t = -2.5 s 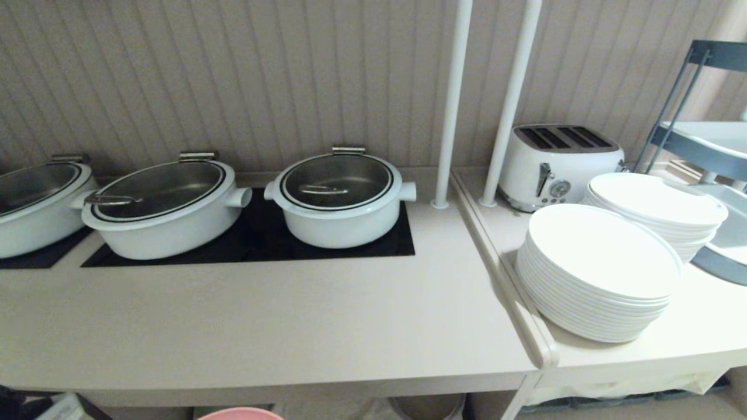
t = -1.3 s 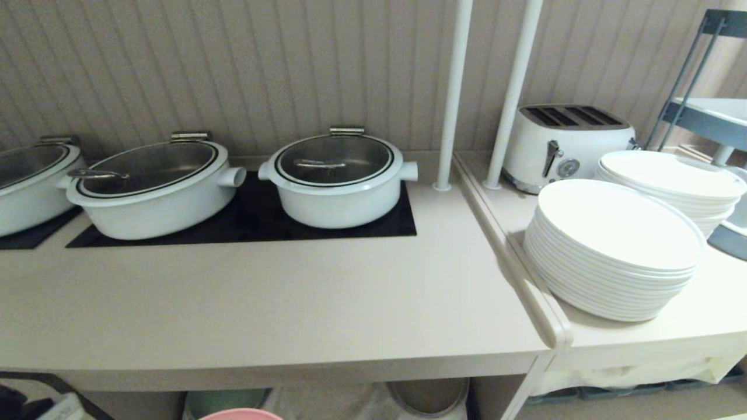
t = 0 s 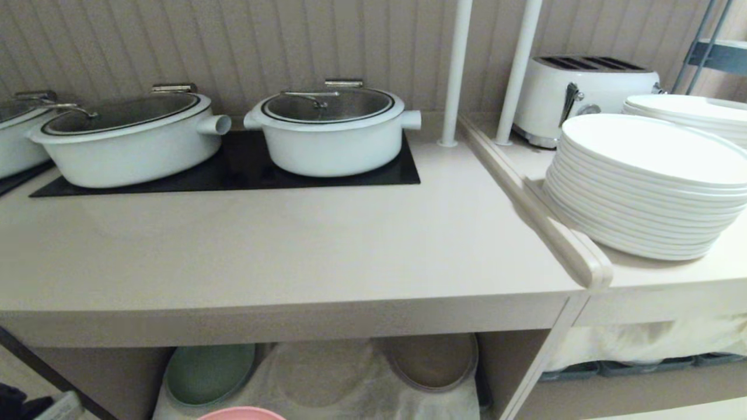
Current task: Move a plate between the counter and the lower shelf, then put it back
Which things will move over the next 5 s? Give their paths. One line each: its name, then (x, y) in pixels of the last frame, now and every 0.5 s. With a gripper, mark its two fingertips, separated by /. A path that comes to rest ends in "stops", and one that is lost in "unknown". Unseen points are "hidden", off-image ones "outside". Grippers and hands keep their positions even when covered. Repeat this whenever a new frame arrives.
pink plate: (222, 419) (222, 419) (222, 419) (222, 419) (222, 419) (222, 419) (228, 419) (245, 417) (265, 372) (274, 353) (283, 337)
robot's left gripper: outside outside outside outside outside outside outside outside (191, 403)/(194, 401) (214, 377)/(217, 375) (226, 369)/(229, 367)

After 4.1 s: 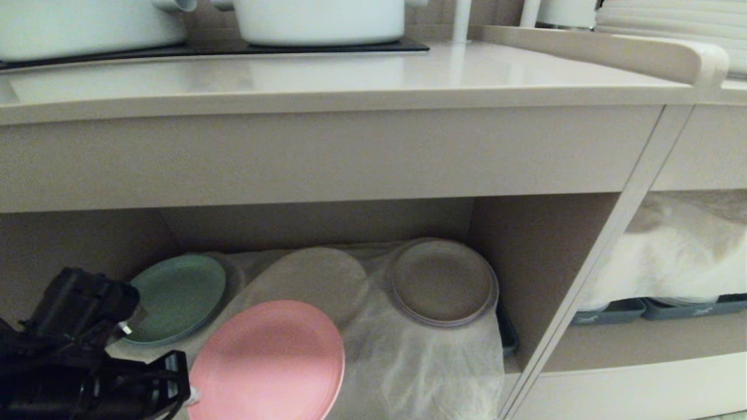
pink plate: (267, 366) (275, 350) (284, 335) (290, 316) (296, 312) (303, 312) (310, 307) (314, 302) stops
robot's left gripper: (194, 398)/(198, 396) (216, 376)/(219, 373) (227, 369)/(230, 367) (240, 356)/(243, 353) (248, 351)/(250, 349) (257, 347)/(259, 344) (267, 342)/(269, 340) (273, 335)/(275, 332) (275, 333)/(276, 330) stops

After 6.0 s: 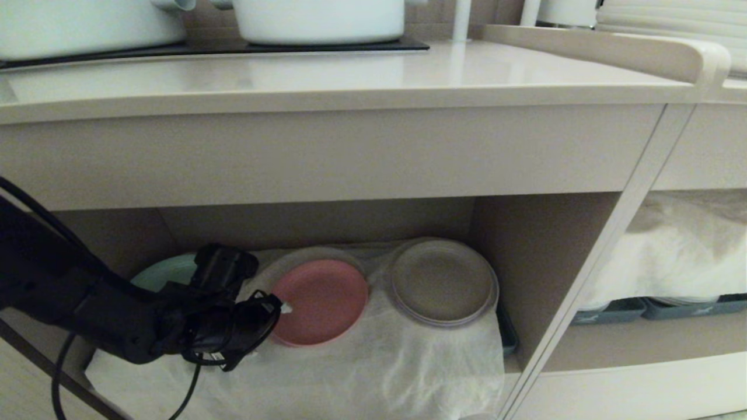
robot's left gripper: (257, 352)/(290, 310) (256, 355)/(293, 309) (246, 365)/(286, 316) (237, 373)/(280, 321) (222, 389)/(268, 334) (213, 394)/(244, 357) (210, 399)/(212, 397) (191, 416)/(192, 414) outside outside outside

